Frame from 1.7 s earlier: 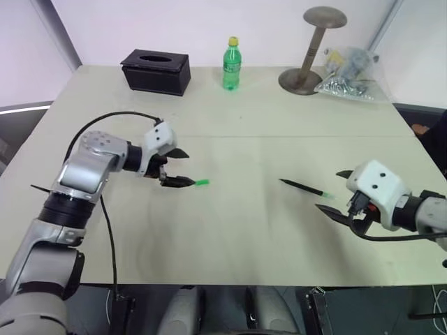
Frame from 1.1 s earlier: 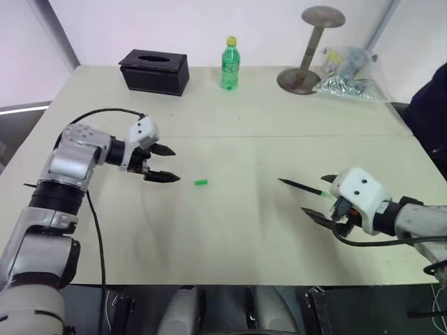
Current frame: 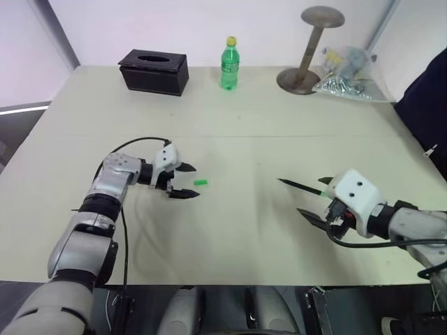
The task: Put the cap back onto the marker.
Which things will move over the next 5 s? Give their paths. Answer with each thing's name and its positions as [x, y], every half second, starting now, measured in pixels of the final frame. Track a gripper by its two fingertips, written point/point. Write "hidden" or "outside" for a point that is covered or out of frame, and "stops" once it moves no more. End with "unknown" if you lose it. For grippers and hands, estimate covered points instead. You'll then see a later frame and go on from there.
green marker cap: [202, 182] [202, 182] [202, 182] [203, 182] [207, 179] [213, 170] [219, 154] [220, 152] [223, 155] [228, 161] [238, 169]
black marker: [307, 188] [307, 188] [307, 188] [307, 188] [307, 188] [307, 188] [307, 188] [307, 188] [311, 191] [314, 189] [304, 172]
left gripper: [196, 170]/[200, 194] [201, 169]/[204, 194] [206, 169]/[208, 193] [209, 174]/[211, 190] [211, 177]/[212, 182] [217, 168]/[218, 174] [222, 151]/[224, 158] [223, 150]/[225, 157] [227, 152]/[228, 159] [232, 158]/[233, 165] [244, 167]/[243, 173]
right gripper: [318, 179]/[296, 208] [322, 182]/[299, 210] [325, 183]/[302, 211] [325, 182]/[302, 210] [326, 177]/[303, 204] [326, 168]/[304, 191] [311, 176]/[293, 197] [308, 180]/[295, 197] [310, 185]/[303, 195] [312, 185]/[309, 190] [304, 168]/[301, 174]

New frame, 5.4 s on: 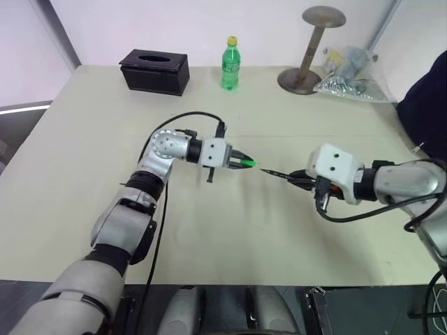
green marker cap: [248, 163] [249, 166] [251, 168] [251, 168] [251, 169] [250, 170] [248, 174] [247, 178] [248, 174] [249, 173] [257, 175]
black marker: [288, 177] [288, 179] [286, 178] [284, 177] [279, 177] [275, 178] [274, 181] [273, 184] [274, 180] [274, 179] [282, 181]
left gripper: [254, 161]/[253, 167] [255, 164]/[254, 170] [256, 167]/[255, 172] [257, 167]/[255, 172] [257, 167]/[256, 173] [256, 169]/[254, 174] [255, 173]/[253, 178] [254, 176]/[252, 181] [254, 172]/[253, 177] [255, 171]/[254, 177] [250, 167]/[247, 182]
right gripper: [289, 174]/[286, 180] [287, 175]/[284, 181] [286, 174]/[283, 180] [284, 173]/[282, 180] [280, 174]/[278, 179] [276, 175]/[274, 181] [274, 179]/[272, 184] [273, 181]/[271, 187] [274, 177]/[272, 183] [274, 175]/[272, 181] [282, 178]/[280, 184]

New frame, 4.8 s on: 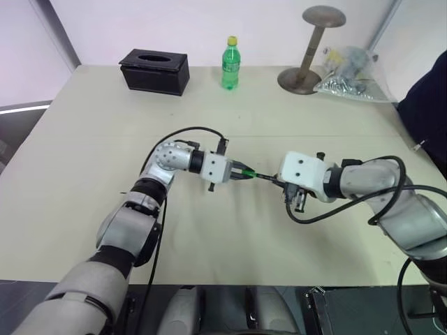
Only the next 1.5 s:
green marker cap: [249, 173] [270, 178] [301, 154] [319, 168]
black marker: [274, 179] [294, 184] [318, 172] [330, 191]
left gripper: [255, 172]/[254, 177] [243, 159]/[238, 189] [229, 141]/[236, 172] [225, 157]/[229, 190]
right gripper: [273, 176]/[271, 181] [295, 181]/[293, 187] [318, 169]/[314, 173] [331, 187]/[325, 190]

